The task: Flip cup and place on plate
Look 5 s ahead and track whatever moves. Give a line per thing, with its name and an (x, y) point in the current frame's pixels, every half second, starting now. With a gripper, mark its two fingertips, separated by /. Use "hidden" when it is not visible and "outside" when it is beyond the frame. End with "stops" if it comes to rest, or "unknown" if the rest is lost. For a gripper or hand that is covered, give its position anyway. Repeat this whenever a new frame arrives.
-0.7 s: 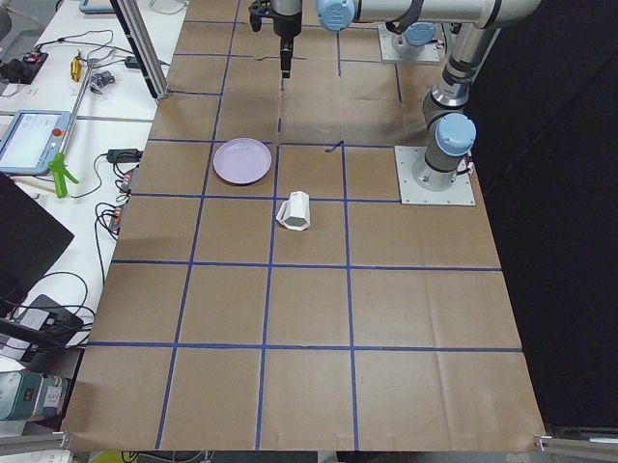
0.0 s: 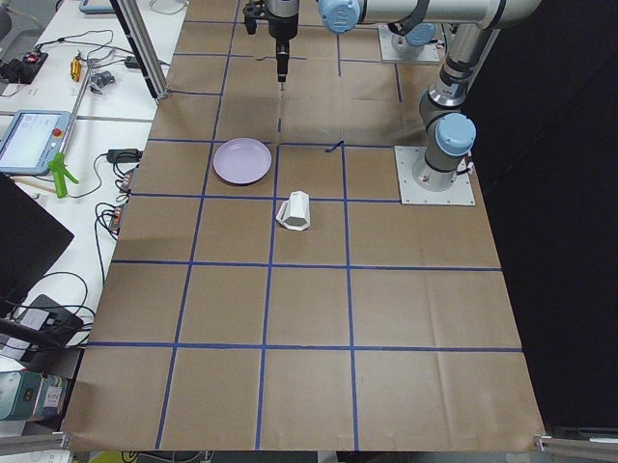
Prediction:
robot gripper: (282, 82)/(282, 76) (292, 124)/(294, 117) (303, 165)/(306, 159) (309, 206)/(313, 199) (312, 244)/(316, 237) (312, 258)/(314, 255) (307, 228)/(305, 237) (303, 211)/(300, 225) (300, 205)/(297, 217) (296, 199)/(294, 210) (291, 189)/(290, 199)

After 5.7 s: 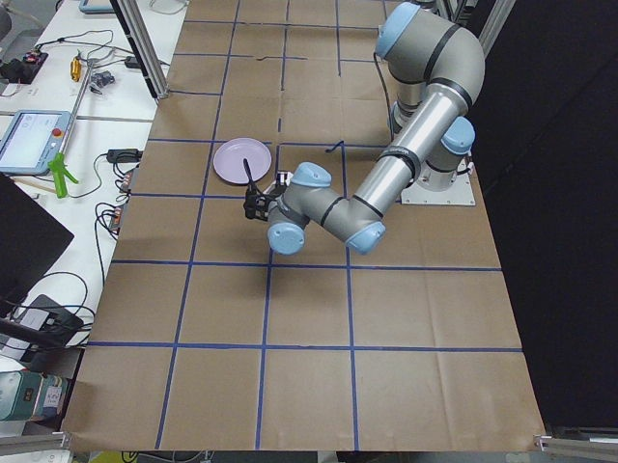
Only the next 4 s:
white faceted cup: (284, 185) (263, 156) (250, 145) (243, 147) (241, 149) (244, 151) stops
robot gripper: (283, 175)/(282, 180) (256, 154)/(258, 154) (244, 142)/(246, 140) (242, 138)/(244, 136) (241, 138)/(244, 134) (241, 141)/(245, 135) (245, 133)/(248, 126) (257, 97)/(259, 91) (264, 79)/(265, 73)

